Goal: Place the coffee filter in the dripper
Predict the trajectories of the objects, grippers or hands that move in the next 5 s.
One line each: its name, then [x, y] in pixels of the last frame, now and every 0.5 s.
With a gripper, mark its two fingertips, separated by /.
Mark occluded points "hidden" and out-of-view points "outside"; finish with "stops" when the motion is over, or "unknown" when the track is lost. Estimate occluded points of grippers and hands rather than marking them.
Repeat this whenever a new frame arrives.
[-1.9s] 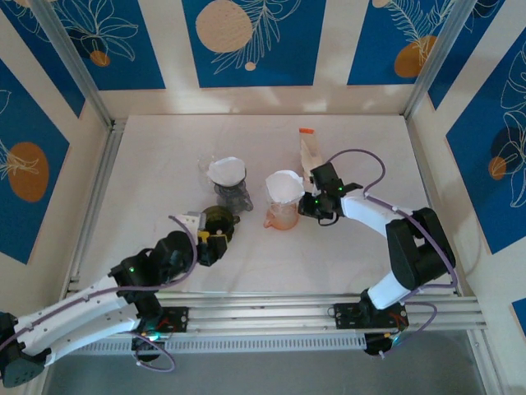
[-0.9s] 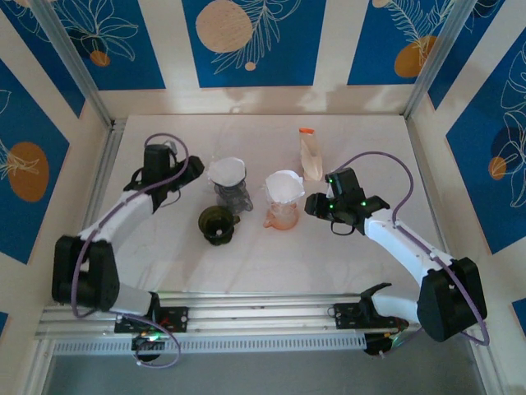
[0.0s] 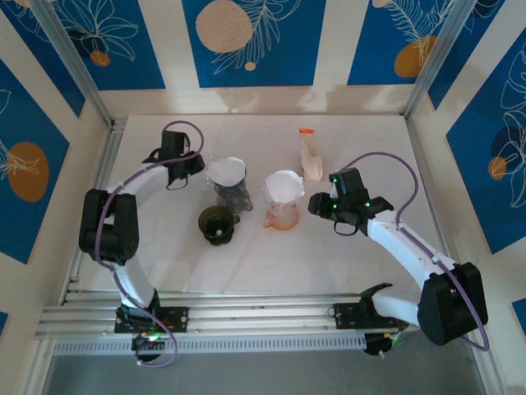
clear glass carafe: [211, 172] [210, 173] [190, 170] [213, 191] [239, 236] [256, 261] stops
dark green dripper: [218, 225] [218, 225] [218, 225] [218, 225] [218, 225] [218, 225] [218, 225] [218, 225] [221, 222] [223, 220] [226, 217]
robot's left gripper: [194, 166]/[200, 163] [191, 166]/[191, 166] [171, 163]/[171, 163] [175, 172]/[175, 172] [238, 230]/[238, 230] [248, 248]/[248, 248] [232, 236]/[245, 240] [196, 229]/[207, 226] [199, 231]/[206, 228] [202, 228]/[202, 228] [210, 213]/[210, 213]
robot's right gripper: [313, 205]/[324, 208] [315, 205]/[326, 208] [318, 205]/[329, 208] [319, 204]/[330, 207] [319, 205]/[331, 208] [321, 206]/[332, 210] stops

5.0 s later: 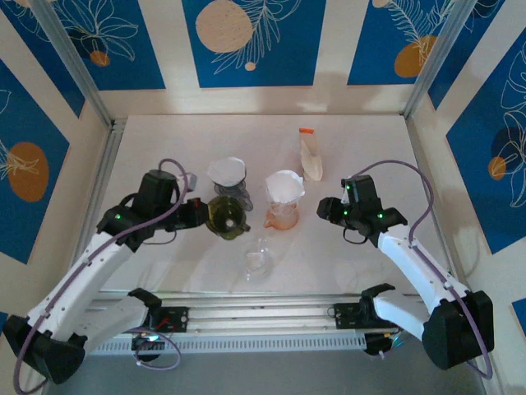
dark green dripper: [226, 217] [242, 239] [252, 252] stops
robot's left gripper: [209, 213]/[210, 213] [237, 237]/[238, 237] [237, 242]/[238, 242] [232, 239]/[242, 241] [214, 211]/[242, 217] [198, 213]/[227, 218] [195, 216]/[225, 221] stops
robot's right gripper: [322, 208]/[334, 212] [322, 208]/[334, 212] [322, 208]/[335, 212] [323, 208]/[335, 212] [324, 205]/[338, 209] [319, 160]/[328, 162] [306, 152]/[313, 153] [304, 154]/[311, 153] [307, 154]/[313, 153] stops

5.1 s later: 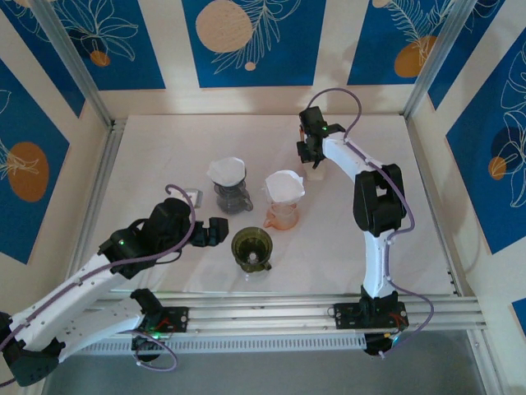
white paper coffee filter: hidden hidden hidden hidden hidden hidden hidden [324, 164] [294, 189] [267, 230] [261, 237]
robot's right gripper: [309, 155]/[313, 154] [312, 153]/[313, 152] [308, 151]/[316, 149] [308, 156]/[313, 154] [309, 156]/[315, 153] [312, 153]/[313, 152] [321, 146]/[321, 145] [340, 149]/[340, 149] [299, 187]/[299, 187] [270, 220]/[270, 220] [261, 227]/[262, 227]

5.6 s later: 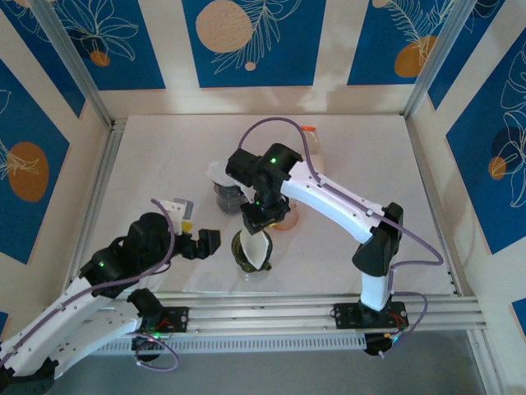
white paper coffee filter: [254, 247] [247, 244] [243, 244] [244, 244] [246, 244] [249, 244] stops
robot's left gripper: [193, 225]/[219, 231] [195, 225]/[221, 231] [194, 223]/[221, 229] [191, 223]/[219, 229] [192, 223]/[219, 229] [204, 225]/[228, 231] [218, 236]/[235, 241] [221, 241]/[235, 245] stops
robot's right gripper: [256, 231]/[266, 226] [259, 230]/[274, 222] [244, 236]/[258, 226] [242, 239]/[250, 233] [256, 233]/[256, 233] [267, 238]/[267, 238] [267, 236]/[267, 236] [266, 237]/[271, 233] [271, 236]/[271, 236] [267, 240]/[276, 233] [259, 229]/[264, 225]

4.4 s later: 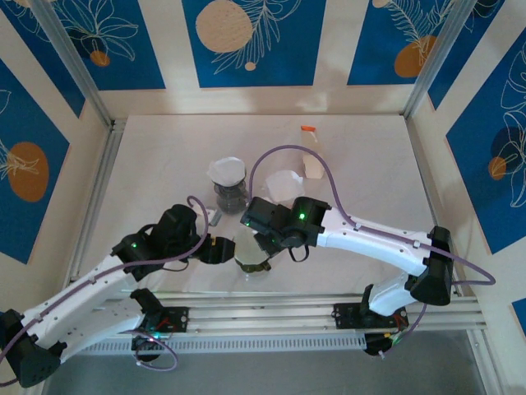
robot's right gripper: [269, 239]/[273, 236] [260, 230]/[269, 224] [258, 228]/[260, 227] [258, 228]/[260, 227] [257, 228]/[264, 223] [249, 251]/[252, 248] [249, 263]/[250, 262] [252, 239]/[259, 233] [258, 226]/[263, 222] [255, 228]/[264, 222] [249, 239]/[263, 227]

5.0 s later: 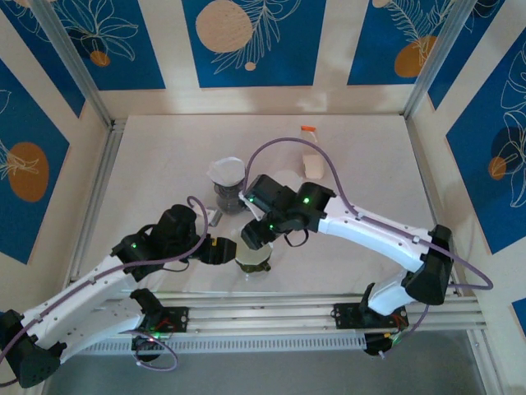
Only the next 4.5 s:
robot's left gripper: [222, 244]/[237, 248] [222, 243]/[237, 248] [222, 244]/[237, 248] [217, 238]/[235, 243] [208, 233]/[229, 238] [207, 234]/[228, 239] [211, 239]/[232, 244] [216, 241]/[235, 246] stops
robot's right gripper: [249, 238]/[264, 227] [247, 238]/[261, 227] [249, 237]/[264, 225] [251, 242]/[267, 231] [251, 248]/[266, 236] [253, 252]/[268, 241] [254, 253]/[269, 241] [255, 253]/[270, 241] [255, 253]/[270, 241] [253, 243]/[269, 230]

